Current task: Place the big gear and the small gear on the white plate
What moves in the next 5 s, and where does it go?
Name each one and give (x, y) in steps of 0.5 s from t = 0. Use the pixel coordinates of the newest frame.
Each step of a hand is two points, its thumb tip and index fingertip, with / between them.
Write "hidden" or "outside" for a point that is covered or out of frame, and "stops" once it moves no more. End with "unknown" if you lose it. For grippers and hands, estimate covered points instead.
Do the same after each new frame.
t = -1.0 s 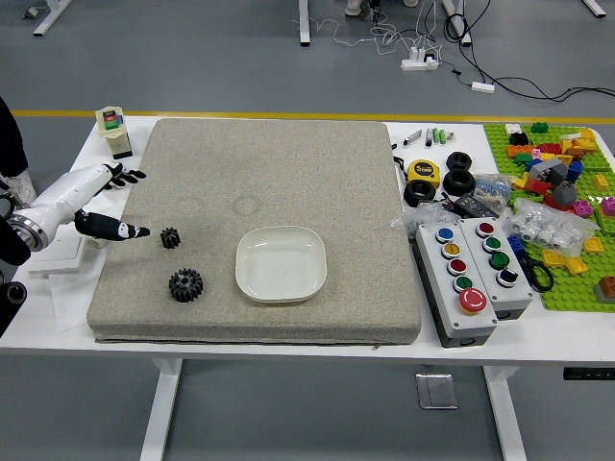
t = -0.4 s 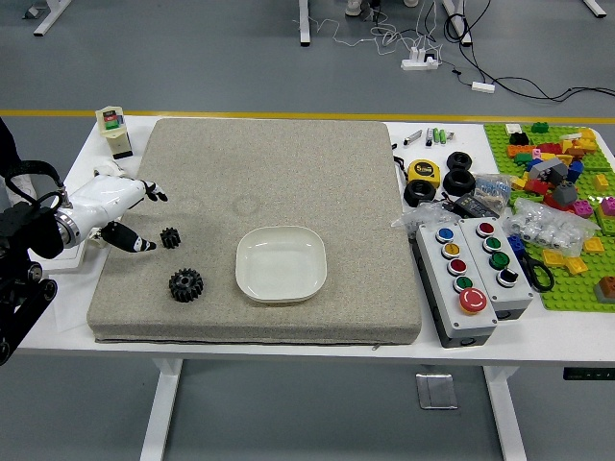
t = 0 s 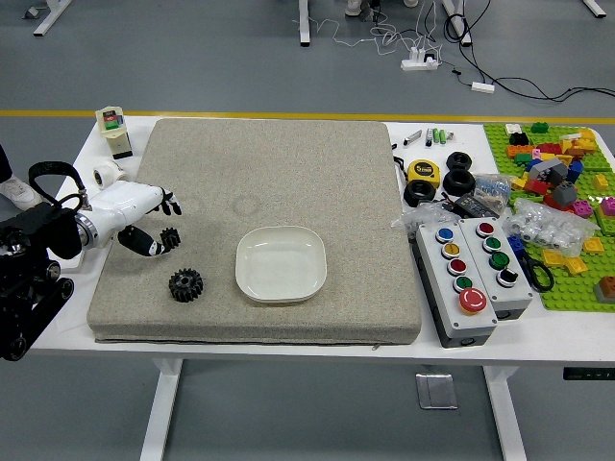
small black gear: (170, 238) (170, 238) (169, 238) (190, 224) (253, 238) (269, 277) (268, 286) stops
white and black robot hand: (166, 248)/(180, 213) (172, 249)/(184, 224) (170, 247)/(178, 231) (189, 234)/(198, 218) (252, 248)/(264, 232) (263, 282)/(276, 261) (254, 275)/(272, 225) (203, 283)/(229, 234) (186, 296)/(210, 259) (186, 299)/(204, 270) (184, 298)/(198, 271)

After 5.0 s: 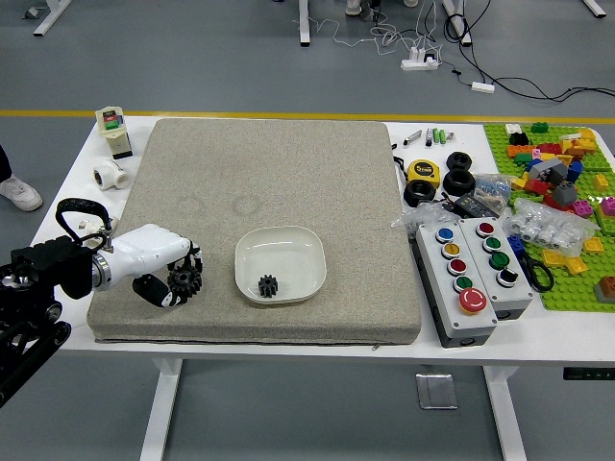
big black gear: (184, 282) (209, 255) (267, 239) (286, 261) stops
white and black robot hand: (184, 298)/(198, 271) (209, 273)/(224, 245) (265, 255)/(279, 226) (278, 264)/(293, 230) (275, 241)/(291, 189) (226, 174)/(216, 140) (126, 143)/(137, 138) (56, 142)/(96, 146) (44, 144)/(90, 150) stops

